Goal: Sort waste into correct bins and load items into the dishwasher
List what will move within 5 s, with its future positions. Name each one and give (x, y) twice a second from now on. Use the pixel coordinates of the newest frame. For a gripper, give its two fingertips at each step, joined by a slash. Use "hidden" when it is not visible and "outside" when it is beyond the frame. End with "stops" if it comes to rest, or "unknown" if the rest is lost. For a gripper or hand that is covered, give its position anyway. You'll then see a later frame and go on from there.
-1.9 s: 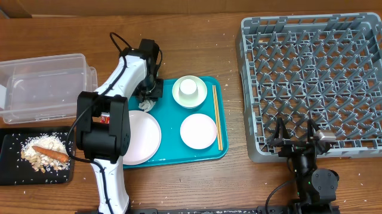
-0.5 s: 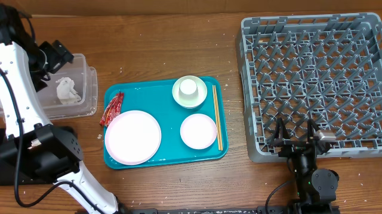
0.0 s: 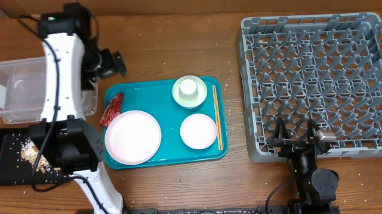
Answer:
red wrapper: (112, 109) (112, 109) (112, 109) (113, 110) (114, 109) (117, 100) (106, 68) (77, 80) (53, 90) stops
robot's left gripper: (96, 89)/(124, 76) (101, 91)/(128, 85) (107, 97)/(132, 95) (111, 100)/(135, 99) (118, 101)/(130, 101) (124, 86)/(124, 86) (99, 49)/(99, 49) (22, 78)/(47, 58) (48, 85)/(68, 65) (115, 73)/(142, 62) (134, 76)/(164, 73)

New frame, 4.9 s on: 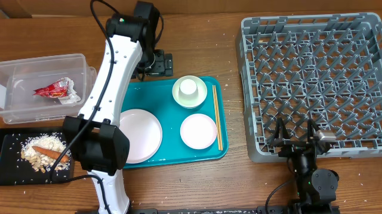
robot's left gripper: (136, 77)/(167, 74) (114, 79)/(142, 67) stops
robot's right gripper: (278, 119)/(307, 121) (278, 119)/(307, 121) (268, 124)/(283, 116) (261, 135)/(267, 123) (260, 123)/(277, 115) (208, 123)/(235, 115) (185, 147)/(211, 135) (168, 132)/(193, 119) (165, 133)/(190, 121) (176, 132)/(192, 126) (176, 134)/(191, 129)

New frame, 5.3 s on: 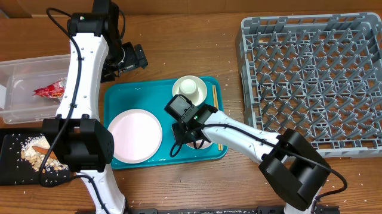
small pink bowl: (198, 131) (199, 127) (228, 101) (275, 62) (286, 58) (294, 63) (302, 72) (303, 83) stops
robot's right gripper: (178, 137)/(190, 133) (183, 132)/(184, 132) (205, 97)/(205, 97) (281, 58)/(281, 58) (281, 54)/(281, 54) (297, 58)/(298, 59) (321, 62)/(322, 68) (336, 56)/(342, 66) (222, 59)/(248, 59) (184, 80)/(213, 79) (178, 85)/(206, 83)

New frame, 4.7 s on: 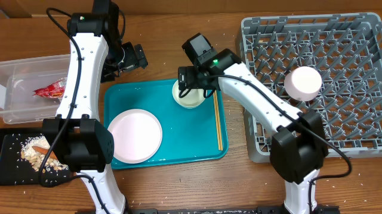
small white cup: (189, 89) (189, 89) (194, 84) (206, 73) (347, 48) (354, 86) stops
robot's right gripper: (184, 82)/(211, 81) (176, 86)/(203, 85) (183, 88)/(199, 88) (206, 59)/(224, 61) (353, 37)/(370, 50) (358, 52)/(379, 75) (291, 38)/(315, 54) (188, 84)/(204, 82) (180, 108)/(194, 101) (182, 111)/(194, 104) (190, 110)/(190, 110)

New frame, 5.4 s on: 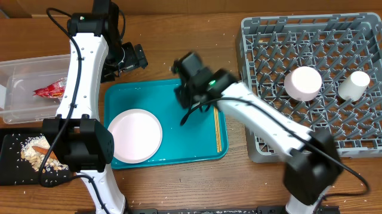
pale green-white bowl: hidden (290, 59) (318, 97) (324, 105) (328, 118) (329, 126) stops
robot's right gripper: (186, 92)/(186, 92) (290, 55)/(290, 55) (322, 87)/(322, 87) (324, 90)/(324, 90) (345, 108)/(345, 110) (371, 93)/(376, 121) (282, 84)/(295, 87) (173, 116)/(199, 109) (156, 125)/(172, 123) (156, 133)/(169, 132) (158, 140)/(162, 139)

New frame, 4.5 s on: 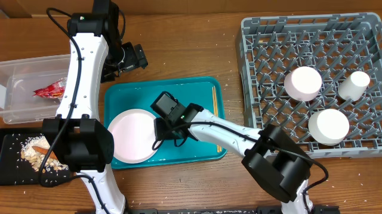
large pink plate: (134, 136) (134, 140) (157, 119) (245, 56) (336, 12) (360, 23) (351, 38) (350, 41) stops
robot's right gripper: (156, 133)/(169, 132) (158, 140)/(162, 139) (174, 124)/(174, 124) (288, 45)/(288, 45) outside outside (377, 44)/(380, 44) (348, 27)/(363, 29) (317, 13)/(337, 15) outside outside

